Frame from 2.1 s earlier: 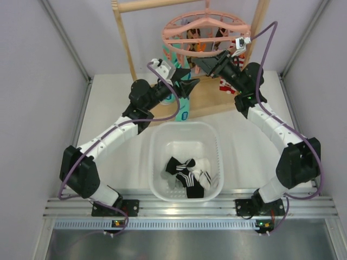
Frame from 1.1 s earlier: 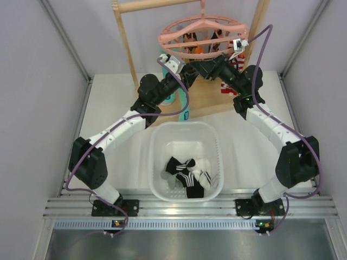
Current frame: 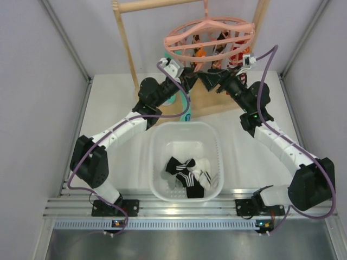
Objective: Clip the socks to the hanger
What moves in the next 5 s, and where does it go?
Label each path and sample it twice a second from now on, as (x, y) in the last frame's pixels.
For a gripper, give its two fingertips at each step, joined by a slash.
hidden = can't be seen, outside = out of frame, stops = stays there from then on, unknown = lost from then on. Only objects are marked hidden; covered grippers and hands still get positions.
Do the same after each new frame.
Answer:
robot's left gripper: (199, 68)/(202, 71) (199, 70)/(201, 73) (199, 70)/(201, 73) (191, 73)/(200, 83) (167, 107)/(169, 116) (171, 159)/(171, 167) (180, 159)/(182, 165) (167, 156)/(170, 161) (168, 164)/(171, 167) (172, 158)/(172, 158) (168, 124)/(168, 124)
robot's right gripper: (198, 72)/(208, 70) (199, 65)/(206, 64) (196, 64)/(198, 64) (197, 64)/(197, 64) (196, 65)/(197, 65) (197, 65)/(198, 65) stops

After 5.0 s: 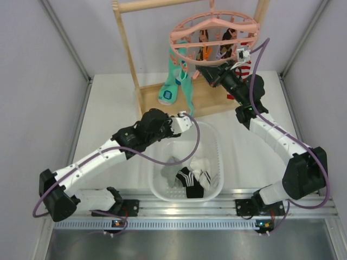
black sock with white stripes: hidden (188, 104) (195, 98) (194, 99) (185, 120) (184, 149) (185, 159) (184, 156) (183, 151) stops
robot's left gripper: (168, 124)/(168, 124) (184, 99)/(184, 99) (192, 91)/(192, 91) (193, 89)/(193, 89) (181, 108)/(181, 108) (182, 149)/(182, 149) (183, 151)/(183, 151) (178, 150)/(178, 154) (180, 168)/(178, 172) (187, 164)/(185, 169) (185, 166)/(185, 166)

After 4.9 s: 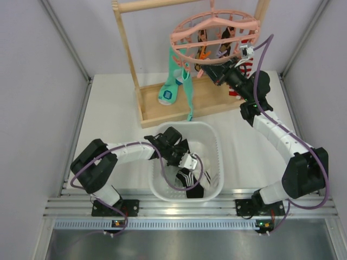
pink round clip hanger: (215, 37) (215, 37) (215, 37) (214, 37) (212, 38) (209, 38) (209, 37) (208, 36) (205, 35) (199, 35) (200, 34)
black sock with white stripes: (183, 151) (191, 143) (198, 133) (198, 113) (194, 104) (195, 101) (197, 99) (198, 97) (196, 97) (193, 98) (193, 97)
robot's left gripper: (185, 166)/(185, 166) (189, 156)/(189, 156) (200, 118)/(200, 118) (197, 102)/(197, 102) (193, 93)/(193, 93) (196, 93)/(196, 93) (196, 86)/(196, 86) (197, 83)/(197, 83) (197, 82)/(197, 82) (196, 81)/(196, 81) (193, 82)/(193, 82)
robot's right gripper: (203, 64)/(203, 64) (203, 64)/(203, 64) (203, 64)/(204, 64) (204, 64)/(205, 63) (203, 66)/(203, 65) (199, 70)/(199, 70) (199, 70)/(200, 69) (200, 70)/(200, 69) (198, 73)/(201, 68) (200, 74)/(206, 67) (222, 76)/(227, 70)

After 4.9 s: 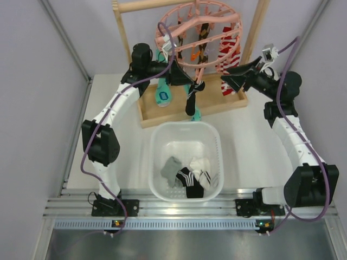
pink round clip hanger: (198, 34) (205, 36) (204, 36) (203, 37) (194, 38) (191, 39) (194, 39) (196, 40) stops
black sock with white stripes: (193, 97) (192, 97) (189, 97) (189, 96) (195, 91) (195, 88) (192, 94) (192, 93) (194, 95) (195, 98) (190, 91)
robot's left gripper: (193, 82)/(193, 82) (190, 82)/(190, 82) (188, 82)/(188, 82) (187, 82)/(187, 82) (179, 78)/(181, 83) (204, 83)/(208, 91) (202, 75)/(208, 82) (202, 72)/(207, 78) (204, 79)/(206, 81) (204, 80)/(205, 82) (194, 90)/(199, 99)
robot's right gripper: (221, 76)/(227, 69) (216, 77)/(222, 70) (204, 78)/(207, 71) (206, 76)/(207, 72) (205, 73)/(207, 71) (204, 68)/(206, 67) (201, 70)/(202, 69) stops

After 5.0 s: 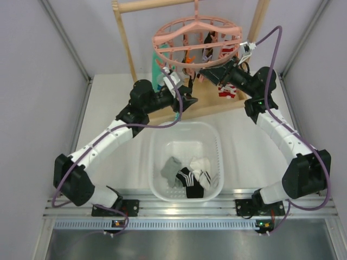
pink round clip hanger: (197, 41) (193, 42) (190, 43) stops
robot's left gripper: (192, 90)/(197, 99) (189, 76)/(194, 83) (192, 76)/(198, 86) (201, 76)/(208, 86) (204, 74)/(212, 82) (204, 73)/(207, 75) (203, 74)/(205, 76) (203, 75)/(206, 77) (203, 75)/(205, 77) (202, 75)/(205, 77) (193, 79)/(203, 90)

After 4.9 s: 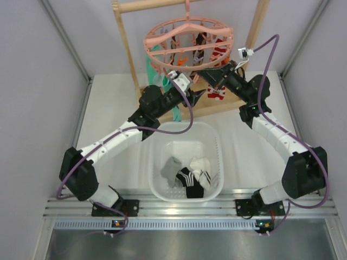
black sock with white stripes: (191, 184) (191, 184) (191, 184) (191, 184) (192, 184) (195, 175) (194, 165) (194, 162) stops
robot's left gripper: (196, 78)/(205, 89) (177, 100)/(183, 111) (177, 159)/(175, 169) (187, 171)/(182, 180) (187, 176)/(185, 179) (191, 166)/(191, 166) (191, 154)/(191, 154) (186, 151)/(186, 151) (188, 158)/(187, 159) (187, 152)/(185, 159) (177, 166)/(176, 173)
robot's right gripper: (197, 70)/(198, 70) (197, 71)/(198, 70) (200, 71)/(200, 71) (203, 71)/(203, 71) (204, 71)/(205, 71) (205, 71)/(205, 71) (205, 71)/(205, 71) stops

